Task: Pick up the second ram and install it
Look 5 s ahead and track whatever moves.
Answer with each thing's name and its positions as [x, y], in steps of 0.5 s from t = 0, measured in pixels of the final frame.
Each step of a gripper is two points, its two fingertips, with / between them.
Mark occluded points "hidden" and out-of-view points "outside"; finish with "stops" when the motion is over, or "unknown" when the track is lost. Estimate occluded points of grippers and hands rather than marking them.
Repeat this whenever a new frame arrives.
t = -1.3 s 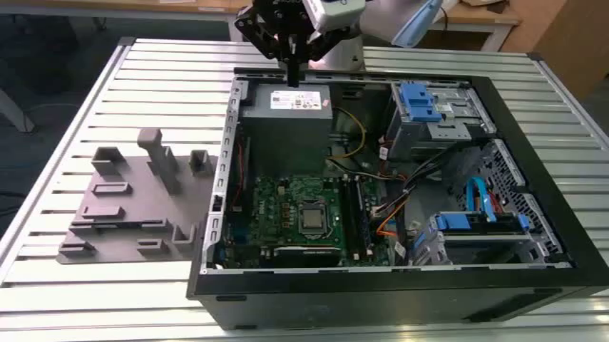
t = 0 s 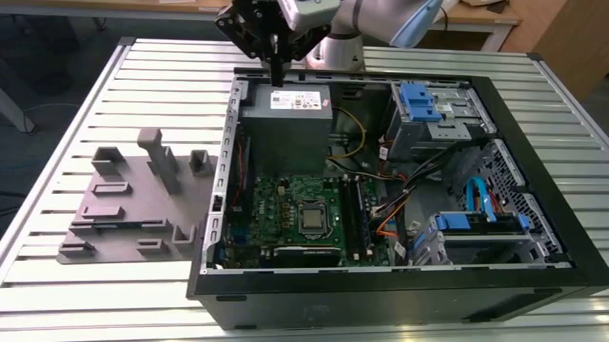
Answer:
gripper: [279, 80]/[279, 80] [267, 80]/[267, 80] [255, 79]/[255, 79] [246, 79]/[246, 79] [235, 79]/[235, 79] [221, 79]/[221, 79] [208, 79]/[208, 79] [197, 79]/[197, 79] [186, 79]/[186, 79] [177, 79]/[177, 79] [168, 79]/[168, 79]

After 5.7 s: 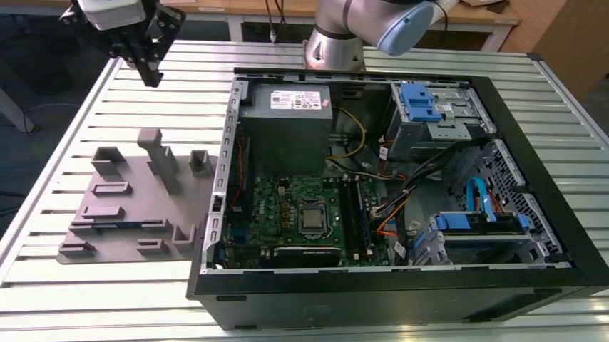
gripper: [154, 80]/[154, 80] [144, 80]/[144, 80] [133, 82]/[133, 82] [119, 87]/[119, 87] [110, 96]/[110, 96] [106, 110]/[106, 110] [103, 121]/[103, 121] [102, 130]/[102, 130] [101, 137]/[101, 137] [100, 144]/[100, 144] [99, 151]/[99, 151]

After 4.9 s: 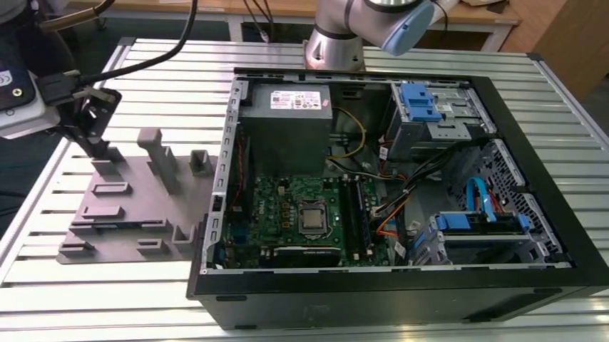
gripper: [99, 149]/[99, 149] [99, 156]/[99, 156] [99, 163]/[99, 163] [99, 169]/[99, 169] [99, 178]/[99, 178] [101, 186]/[101, 186] [104, 190]/[104, 190] [107, 194]/[107, 194] [110, 198]/[110, 198] [113, 201]/[113, 201] [116, 205]/[116, 205]

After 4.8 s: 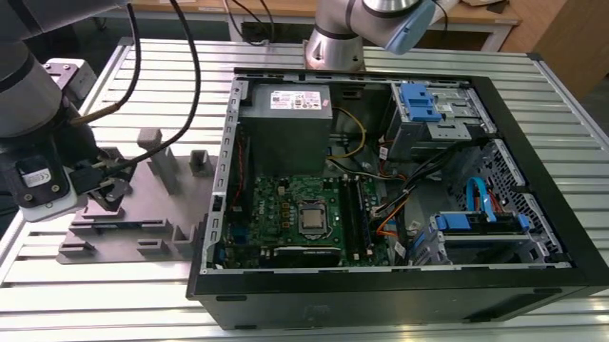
gripper: [115, 204]/[115, 204] [117, 207]/[117, 207] [120, 211]/[120, 211] [122, 214]/[122, 214] stops

